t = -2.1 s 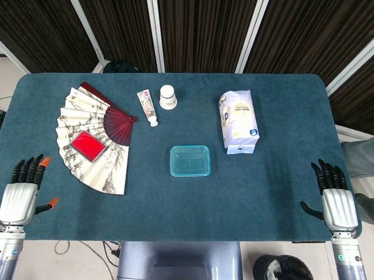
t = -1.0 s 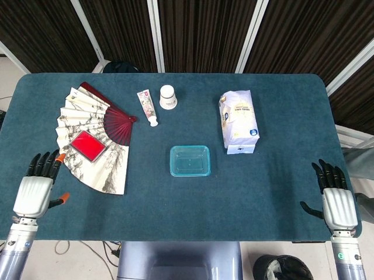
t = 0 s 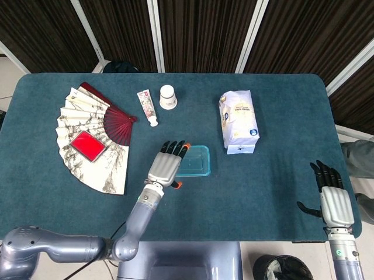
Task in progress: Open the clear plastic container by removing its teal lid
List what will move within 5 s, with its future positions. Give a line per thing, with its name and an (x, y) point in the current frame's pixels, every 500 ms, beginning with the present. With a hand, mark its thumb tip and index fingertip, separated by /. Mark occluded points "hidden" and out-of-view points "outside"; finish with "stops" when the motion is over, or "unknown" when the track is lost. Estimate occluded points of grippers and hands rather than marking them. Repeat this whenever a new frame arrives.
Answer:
teal lid: (190, 161) (190, 161) (191, 160) (193, 161) (197, 170) (203, 184) (207, 189) stops
clear plastic container: (190, 162) (190, 161) (191, 161) (193, 161) (197, 171) (203, 184) (207, 189) stops
left robot hand: (181, 183)/(189, 144) (189, 180)/(194, 141) (192, 177)/(194, 139) (193, 178)/(198, 142) (192, 186)/(206, 152) (193, 198)/(214, 167) (198, 203)/(219, 171) (199, 203)/(219, 172) stops
right robot hand: (297, 202)/(310, 163) (297, 202)/(310, 163) (297, 202)/(311, 163) (297, 202)/(311, 163) (291, 205)/(302, 165) (266, 210)/(272, 170) (238, 213)/(241, 172) (226, 211)/(230, 171) (221, 212)/(226, 172) (217, 212)/(224, 172) (217, 213)/(224, 173)

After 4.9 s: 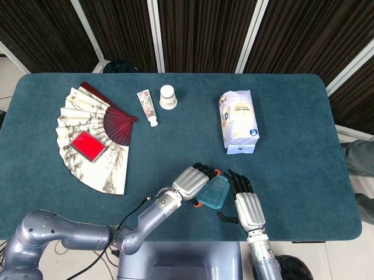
right robot hand: (217, 213)/(224, 173) (216, 213)/(223, 173) (216, 212)/(224, 172) (216, 212)/(225, 171) (217, 211)/(228, 170) (217, 208)/(230, 168) (218, 207)/(231, 166) (219, 207)/(230, 167) (217, 208)/(229, 167) (216, 207)/(228, 167) (214, 205)/(228, 164)

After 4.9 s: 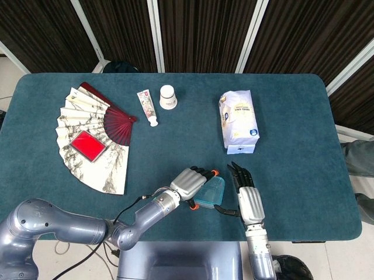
teal lid: (205, 188) (205, 187) (212, 192) (210, 190) (209, 190) (210, 189) (209, 190) (211, 185) (216, 170) (236, 155) (262, 157)
clear plastic container: (204, 191) (205, 192) (209, 198) (207, 195) (205, 195) (205, 195) (203, 192) (201, 192) (200, 194) stops
left robot hand: (197, 206)/(217, 172) (198, 208)/(218, 173) (202, 213)/(224, 178) (200, 210)/(222, 174) (198, 211)/(220, 176) (196, 210)/(220, 177) (193, 208)/(219, 174) (191, 201)/(216, 166) (180, 189)/(202, 151) (156, 184)/(173, 142) (119, 186)/(128, 141)
right robot hand: (214, 206)/(227, 165) (214, 202)/(231, 161) (223, 205)/(235, 160) (221, 204)/(234, 161) (220, 205)/(221, 186) (221, 205)/(221, 191) (219, 199)/(221, 193) (220, 192)/(222, 188) (225, 179)/(228, 175) (244, 165)/(248, 160) (267, 165)/(271, 160)

